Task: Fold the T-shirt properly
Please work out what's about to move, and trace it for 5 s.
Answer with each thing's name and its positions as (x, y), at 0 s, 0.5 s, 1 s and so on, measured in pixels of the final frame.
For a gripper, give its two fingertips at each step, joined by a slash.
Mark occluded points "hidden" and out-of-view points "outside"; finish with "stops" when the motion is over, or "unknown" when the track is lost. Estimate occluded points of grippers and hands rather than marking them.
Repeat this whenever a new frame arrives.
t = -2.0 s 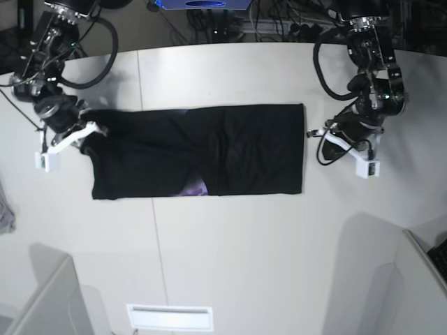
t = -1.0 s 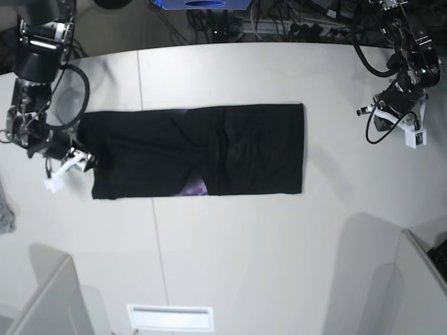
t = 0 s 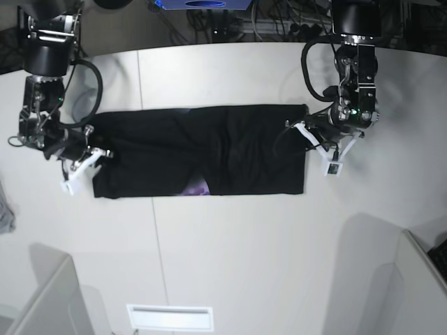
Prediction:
black T-shirt with sun print: (197, 151) (206, 160) (217, 164) (230, 162) (244, 161) (245, 160) (246, 159) (246, 158) (246, 158) (251, 157) (252, 157)
robot's left gripper: (305, 144)/(305, 144) (283, 154)/(283, 154) (299, 154)/(299, 154) (305, 153)/(305, 153) (309, 149)/(309, 149) (349, 134)/(349, 134) (374, 131)/(373, 131) (373, 132)/(373, 132) (391, 131)/(391, 131) (392, 130)/(392, 130) (368, 147)/(368, 147)
robot's right gripper: (115, 168)/(113, 167) (129, 195)/(127, 195) (171, 196)/(169, 195) (222, 188)/(219, 188) (254, 189)/(251, 189) (258, 190)/(255, 190) (264, 180)/(261, 180) (271, 175)/(256, 179) (291, 161)/(273, 167) (324, 139)/(309, 151) (234, 185)/(232, 186)

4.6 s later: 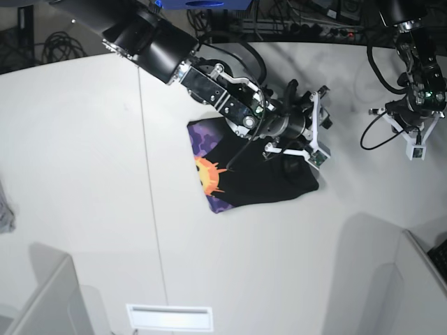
black T-shirt with sun print: (252, 157) (252, 157) (252, 157) (252, 157) (252, 154) (253, 150) (250, 144) (241, 141) (229, 140) (226, 137) (206, 136)
robot's left gripper: (392, 131)/(392, 131) (359, 149)/(359, 149) (327, 158)/(296, 164) (296, 165)/(268, 172) (272, 155)/(265, 157) (271, 152)/(267, 152) (268, 153)/(263, 150) (255, 157)/(252, 152) (246, 163)/(245, 157) (232, 160)/(233, 154) (209, 162)/(210, 155)
robot's right gripper: (330, 131)/(315, 144) (206, 183)/(206, 183) (135, 151)/(135, 151) (127, 149)/(127, 149) (126, 150)/(126, 150) (126, 149)/(126, 149) (104, 138)/(104, 138) (92, 121)/(91, 121) (92, 120)/(92, 120) (101, 112)/(100, 112) (110, 104)/(110, 104)

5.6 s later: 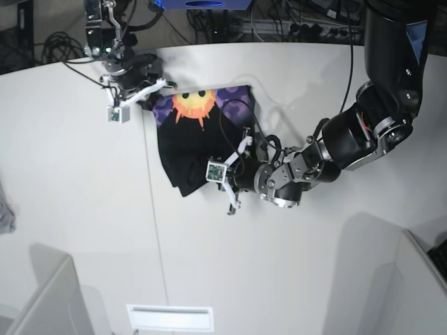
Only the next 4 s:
black T-shirt with sun print: (207, 137) (205, 148) (207, 154) (208, 154) (211, 156) stops
robot's left gripper: (208, 166)/(210, 159) (205, 182)/(205, 171) (200, 262)/(188, 229) (331, 223)/(331, 223) (399, 159)/(398, 159) (383, 84)/(382, 84) (329, 10)/(329, 10) outside outside
robot's right gripper: (151, 113)/(151, 113) (163, 110)/(162, 110) (164, 107)/(164, 107) (137, 119)/(137, 119) (167, 113)/(167, 113) (143, 93)/(143, 93) (151, 15)/(150, 15) outside (160, 2)/(160, 2)

